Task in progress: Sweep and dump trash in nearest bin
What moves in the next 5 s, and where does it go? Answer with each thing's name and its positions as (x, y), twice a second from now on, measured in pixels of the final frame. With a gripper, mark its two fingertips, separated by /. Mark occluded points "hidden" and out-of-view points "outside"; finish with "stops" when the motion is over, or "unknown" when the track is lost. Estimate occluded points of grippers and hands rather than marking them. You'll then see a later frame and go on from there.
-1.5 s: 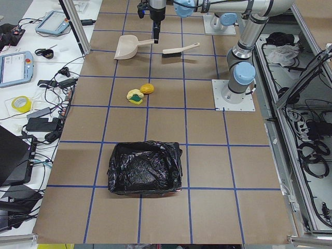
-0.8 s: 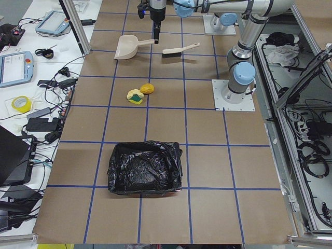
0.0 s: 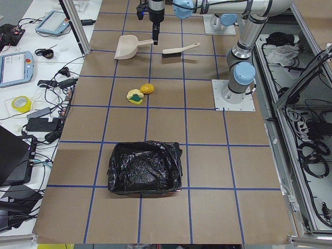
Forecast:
robot's left gripper: (156, 45)/(157, 35) (156, 46)/(157, 36) (153, 46)/(154, 37) (139, 44)/(141, 35) (126, 40)/(128, 31) (125, 39)/(126, 30) (129, 39)/(129, 30) (136, 40)/(137, 31) (142, 45)/(143, 36) (146, 47)/(147, 39) (148, 47)/(149, 41)
robot's right gripper: outside outside outside outside outside (174, 2)/outside (184, 19)/(182, 12) (189, 35)/(188, 27) (192, 45)/(190, 38) (190, 51)/(187, 45) (190, 52)/(188, 45)

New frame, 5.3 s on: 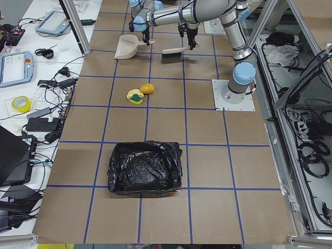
beige dustpan: (130, 46) (123, 40) (118, 54) (113, 71) (114, 86) (122, 98) (131, 109) (138, 117) stops
beige hand brush with black bristles: (177, 51) (177, 51) hidden hidden hidden hidden hidden (140, 51) (140, 60) (141, 69) (142, 76)
robot's left gripper: (149, 46)/(149, 43) (144, 42)/(145, 39) (131, 46)/(133, 43) (127, 68)/(130, 65) (131, 106)/(136, 103) (130, 126)/(136, 125) (130, 135)/(136, 134) stops
robot's right gripper: (190, 51)/(189, 47) (190, 50)/(189, 48) (189, 49)/(188, 47) (185, 44)/(184, 42) (178, 38)/(177, 35) (167, 38)/(167, 36) (156, 45)/(156, 43) (154, 51)/(154, 48) (154, 62)/(155, 59) (154, 72)/(155, 69) (156, 79)/(156, 76)

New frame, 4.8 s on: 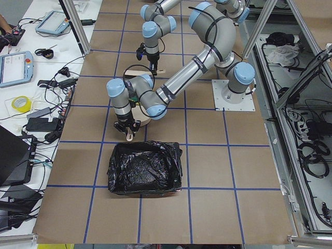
beige hand brush with black bristles: (141, 74) (142, 79) (144, 84) (144, 88) (144, 91) (144, 93) (145, 90) (145, 86) (147, 83) (150, 80) (155, 81)
yellow and green sponge: (136, 99) (136, 99) (136, 99) (136, 101) (136, 103) (136, 105) (138, 108) (140, 111) stops
pale yellow croissant: hidden hidden hidden hidden hidden (134, 101) (135, 105) (136, 110) (136, 113) stops
robot's right gripper: (155, 76)/(155, 73) (157, 82)/(158, 79) (157, 85)/(158, 83) (158, 88)/(159, 86) (157, 91)/(158, 89) (156, 94)/(157, 92) (156, 99)/(157, 97) (156, 98)/(157, 96) (162, 80)/(163, 79) (167, 81)/(168, 79) (171, 82)/(172, 80)

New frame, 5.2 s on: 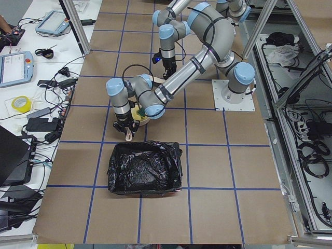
beige dustpan: (135, 116) (135, 116) (135, 116) (135, 116) (135, 116) (135, 116) (135, 116) (135, 116) (133, 115) (130, 113) (129, 111)
beige hand brush with black bristles: (157, 81) (155, 89) (152, 94) (150, 99) (150, 102) (151, 103) (153, 103) (154, 103) (149, 87) (144, 71) (141, 57)
yellow and green sponge: (142, 113) (142, 113) (141, 113) (139, 113) (138, 113) (136, 114) (135, 114) (134, 115) (132, 113) (131, 112) (130, 110)
robot's right gripper: (169, 86)/(171, 84) (168, 92)/(170, 91) (166, 97)/(168, 96) (163, 100)/(166, 99) (162, 104)/(164, 103) (165, 107)/(167, 105) (167, 111)/(168, 109) (167, 108)/(168, 106) (167, 100)/(167, 98) (163, 78)/(164, 76) (156, 60)/(157, 58)

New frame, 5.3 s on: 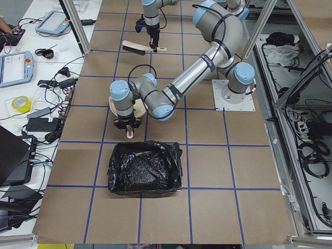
beige dustpan: (128, 109) (129, 113) (131, 123) (137, 148) (140, 167) (147, 178) (156, 182) (148, 172) (136, 160) (124, 144) (110, 117)
beige hand brush with black bristles: (140, 48) (152, 39) (164, 35) (170, 42) (174, 45) (176, 48) (178, 50) stops
orange-yellow bread roll: hidden hidden (119, 113) (126, 138) (131, 156) (138, 163) (148, 159) (150, 157) (150, 155) stops
yellow and green sponge: (130, 109) hidden hidden (140, 146) (144, 165) hidden hidden hidden hidden (159, 169) (159, 169)
pale yellow croissant: hidden hidden (127, 127) (135, 153) (140, 171) (145, 179) (152, 177) (153, 173) (153, 169) (154, 165) (154, 165)
robot's left gripper: (127, 132)/(133, 131) (130, 133)/(136, 132) (142, 151)/(148, 149) (156, 177)/(163, 174) (161, 199)/(168, 195) (163, 208)/(171, 205) (165, 209)/(173, 207) (154, 202)/(162, 201) (143, 192)/(152, 191) (129, 162)/(138, 162) (124, 134)/(132, 133)
robot's right gripper: (155, 53)/(156, 50) (167, 40)/(167, 38) (180, 36)/(180, 33) (185, 44)/(185, 42) (189, 47)/(189, 45) (190, 49)/(190, 46) (192, 51)/(191, 49) (192, 51)/(191, 49) (191, 52)/(191, 48) (190, 53)/(189, 44) (184, 50)/(183, 41)

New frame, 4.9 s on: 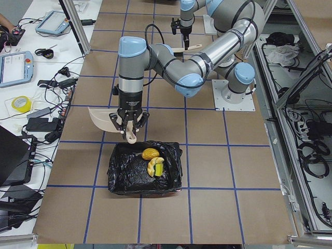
beige dustpan: (112, 121) (103, 97) (107, 76) (112, 57) (118, 48) (124, 47) (131, 45) (134, 46) (135, 47) stops
robot's left gripper: (125, 140)/(133, 138) (124, 114)/(131, 112) (127, 87)/(132, 84) (134, 65)/(138, 62) (143, 53)/(145, 50) (149, 48)/(151, 45) (152, 48)/(154, 45) (155, 50)/(156, 47) stops
robot's right gripper: (185, 51)/(184, 42) (177, 36)/(175, 28) (165, 12)/(164, 4) outside outside outside stops

